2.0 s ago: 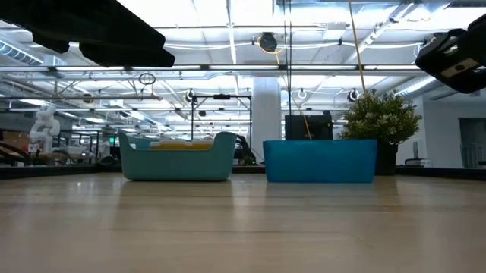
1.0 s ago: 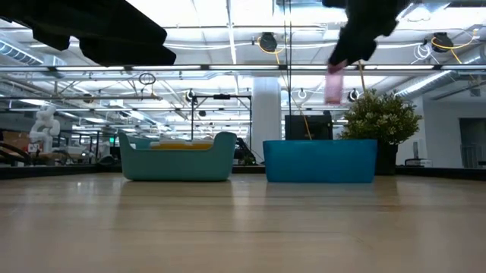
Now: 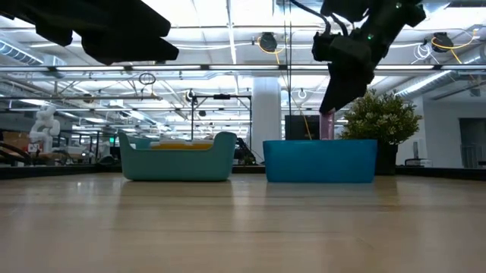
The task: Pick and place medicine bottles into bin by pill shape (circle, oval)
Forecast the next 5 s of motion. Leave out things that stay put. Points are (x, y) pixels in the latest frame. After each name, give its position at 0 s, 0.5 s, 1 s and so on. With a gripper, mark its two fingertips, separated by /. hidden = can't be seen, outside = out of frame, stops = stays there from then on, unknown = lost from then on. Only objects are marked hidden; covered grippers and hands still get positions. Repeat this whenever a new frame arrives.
robot's left gripper: (180, 54)/(171, 32) (180, 54)/(173, 34) (180, 54)/(172, 34) (181, 55)/(173, 34) (181, 52)/(173, 33) (170, 7)/outside (193, 32)/(199, 21) (196, 39)/(203, 29) (175, 58)/(178, 49) (151, 53)/(148, 42) (148, 47)/(146, 38)
robot's right gripper: (321, 112)/(323, 115) (324, 133)/(326, 135) (326, 144)/(328, 145) (324, 143)/(328, 145) (317, 131)/(321, 134) (325, 68)/(324, 74) (345, 60)/(344, 61) (365, 59)/(365, 59) (377, 64)/(377, 64) (383, 67)/(383, 67) (391, 69)/(391, 69)

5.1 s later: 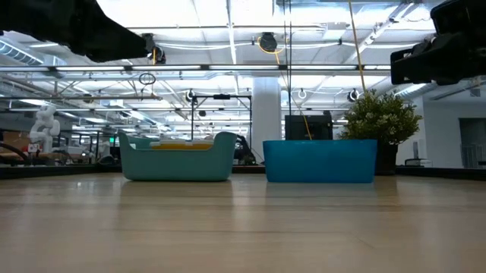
robot's left gripper: (149, 51)/(147, 43) (145, 48)/(144, 40) (138, 53)/(137, 46) (127, 62)/(124, 58) (107, 47)/(107, 47) (96, 32)/(96, 32) (95, 26)/(95, 26) (106, 43)/(106, 43) (108, 50)/(107, 50) (111, 56)/(111, 56) (117, 75)/(116, 74)
robot's right gripper: (394, 65)/(394, 65) (402, 55)/(402, 55) (403, 61)/(403, 61) (402, 60)/(402, 60) (400, 61)/(400, 61) (400, 61)/(400, 61) (395, 68)/(395, 68) (394, 74)/(394, 74) (394, 70)/(394, 70) stops

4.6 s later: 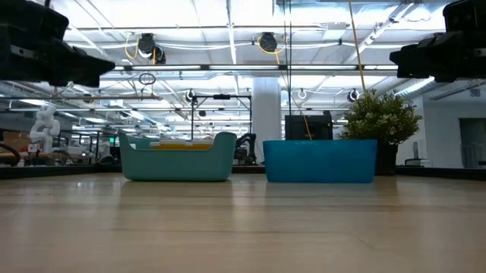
robot's left gripper: (113, 64)/(113, 63) (117, 75)/(116, 75) stops

